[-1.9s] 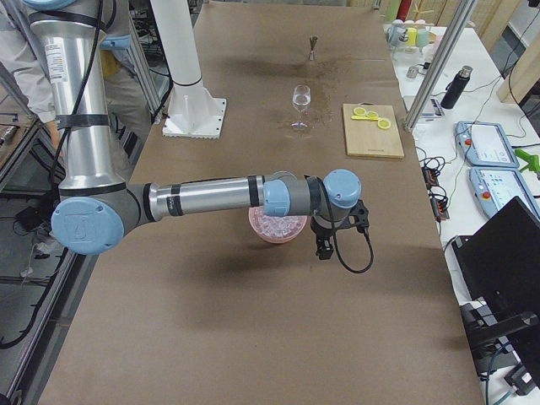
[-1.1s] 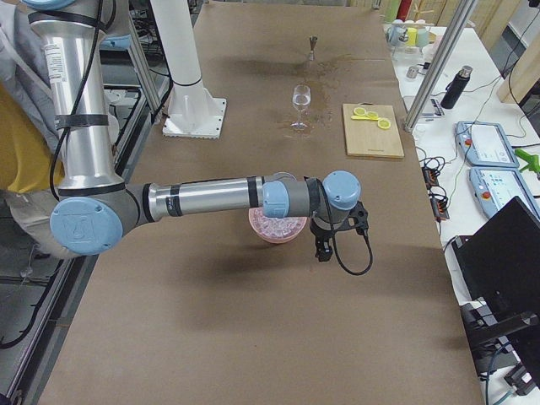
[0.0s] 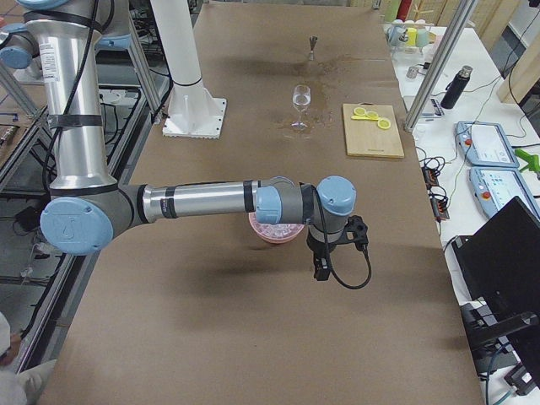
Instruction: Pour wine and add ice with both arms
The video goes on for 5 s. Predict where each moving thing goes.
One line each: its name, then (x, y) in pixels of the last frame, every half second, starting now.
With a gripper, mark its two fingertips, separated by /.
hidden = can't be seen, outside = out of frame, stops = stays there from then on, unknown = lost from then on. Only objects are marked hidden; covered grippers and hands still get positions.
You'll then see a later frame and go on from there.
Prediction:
robot's left gripper: outside outside outside/(306, 0) (312, 9)/(307, 14) (314, 12)/(309, 17) (314, 20)/(309, 27) (310, 30)/(304, 36) (308, 37)/(302, 43) (308, 43)/(303, 49) (309, 49)/(305, 56) (311, 50)/(308, 57)
robot's right gripper: (312, 248)/(318, 277) (311, 250)/(316, 279) (313, 238)/(319, 266) (312, 228)/(318, 256) (311, 224)/(318, 251) (310, 224)/(317, 250) stops

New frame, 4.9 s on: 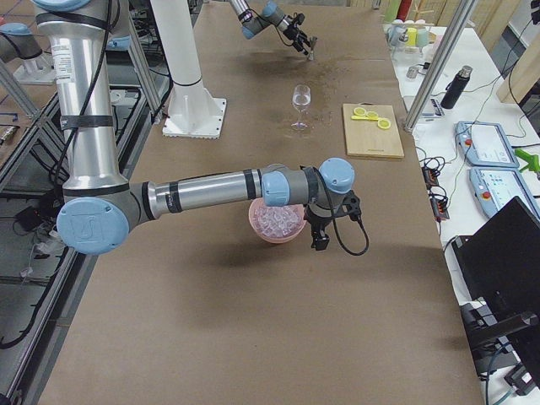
steel jigger: (312, 48) (312, 48) (312, 48) (310, 49) (311, 51) (315, 55) (319, 58) (321, 56) (323, 54) (319, 60) (313, 67)
robot's left gripper: (311, 50)/(308, 57) (315, 49)/(313, 57) (316, 52)/(314, 58) (313, 57)/(313, 58) (316, 57)/(314, 58) (322, 61)/(320, 62) (324, 66)/(321, 67) (326, 64)/(324, 65) (328, 62)/(325, 63) (324, 68)/(321, 71) (321, 75)/(318, 78)

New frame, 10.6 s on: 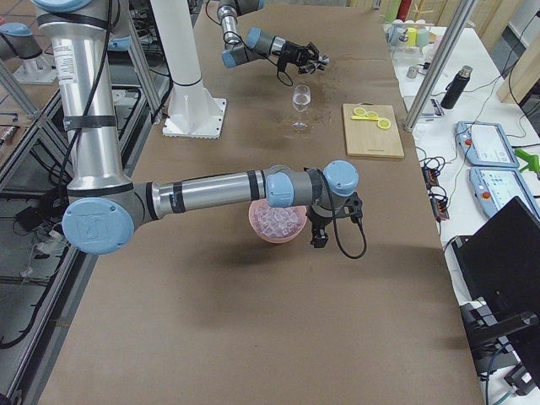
steel jigger: (316, 64) (326, 56) (335, 48) (338, 41) (334, 34) (332, 31) (331, 33) (330, 35) (329, 37) stops
robot's left gripper: (326, 65)/(325, 69) (333, 60)/(331, 64) (344, 51)/(343, 55) (344, 45)/(344, 47) (337, 37)/(338, 39) (336, 37)/(336, 38) (334, 41)/(335, 43) (332, 43)/(333, 44) (331, 43)/(332, 45) (330, 41)/(332, 47) (325, 40)/(327, 47)
robot's right gripper: (309, 217)/(314, 243) (310, 216)/(315, 242) (314, 212)/(321, 238) (324, 207)/(332, 232) (330, 202)/(340, 227) stops

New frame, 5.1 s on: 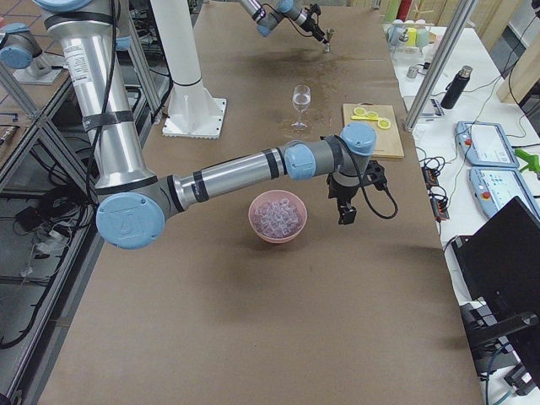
clear ice cube: (281, 220) (281, 220) (281, 220) (281, 220) (281, 220) (281, 220) (281, 220) (281, 220) (281, 220) (282, 213) (289, 178)
robot's left gripper: (324, 39)/(326, 46) (318, 28)/(320, 33) (312, 13)/(312, 17) (307, 4)/(307, 10) outside/(295, 4) (291, 0)/(288, 6) stops
robot's right gripper: (332, 199)/(342, 223) (332, 199)/(342, 223) (332, 198)/(342, 222) (332, 198)/(342, 222) (330, 200)/(340, 224) (310, 195)/(317, 218) (276, 197)/(284, 216) (270, 204)/(278, 221) (271, 210)/(279, 223) (273, 216)/(276, 222) (286, 197)/(290, 203)

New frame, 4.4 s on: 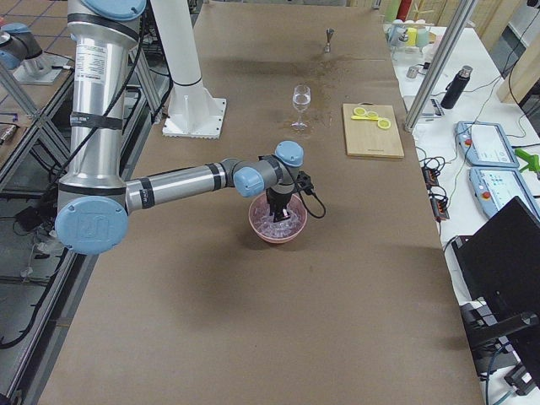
clear ice cube: (281, 220) (287, 185) (294, 150) (298, 123) (300, 104) (302, 86) (302, 93) (302, 98) stops
robot's right gripper: (272, 216)/(276, 223) (283, 203)/(287, 209) (293, 158)/(296, 164) (293, 107)/(294, 112) (300, 84)/(301, 89) (301, 80)/(301, 88) (301, 82)/(301, 95) (308, 121)/(311, 137) (312, 182)/(320, 205) (299, 243)/(309, 270) (298, 246)/(308, 274)

